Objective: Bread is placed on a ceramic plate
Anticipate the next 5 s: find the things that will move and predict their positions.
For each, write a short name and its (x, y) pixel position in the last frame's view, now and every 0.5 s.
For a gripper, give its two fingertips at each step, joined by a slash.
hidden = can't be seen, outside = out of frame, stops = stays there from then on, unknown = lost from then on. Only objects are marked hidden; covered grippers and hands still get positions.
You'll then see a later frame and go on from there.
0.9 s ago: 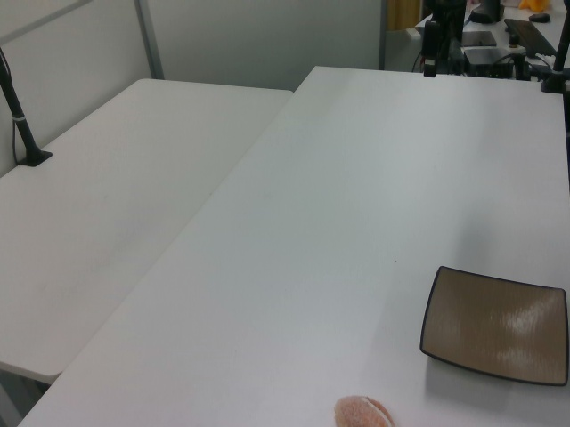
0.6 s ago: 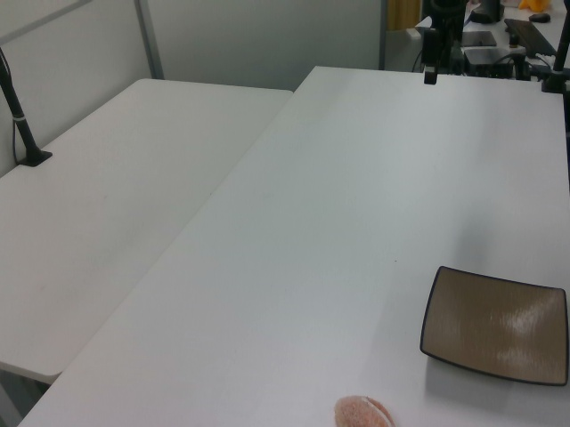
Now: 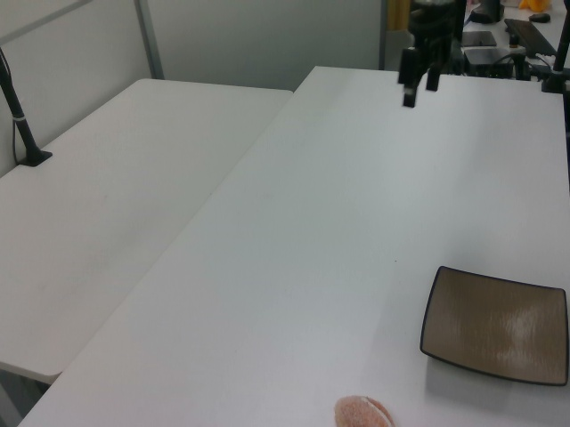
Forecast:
orange bread roll: (366, 423) (366, 423) (366, 423) (366, 423) (366, 423) (366, 423) (361, 423) (350, 412) (367, 335) (434, 305) (470, 319)
gripper: (431, 94)/(409, 109) (390, 150)/(358, 157) (385, 249)/(348, 258) (394, 346)/(356, 364) (393, 390)/(356, 415) (388, 400)/(351, 425) (382, 420)/outside (366, 420)/outside (379, 330)/(366, 340) (444, 293)/(436, 305) (479, 304)/(471, 321)

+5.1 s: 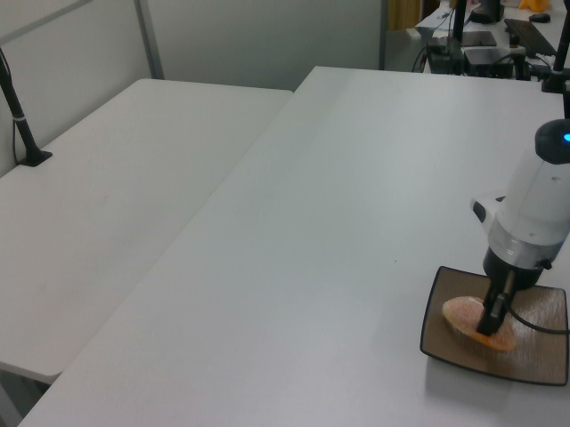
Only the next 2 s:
gripper: (490, 312)/(483, 331) (487, 289)/(472, 328) (449, 202)/(442, 236) (429, 112)/(420, 134) (429, 83)/(413, 99)

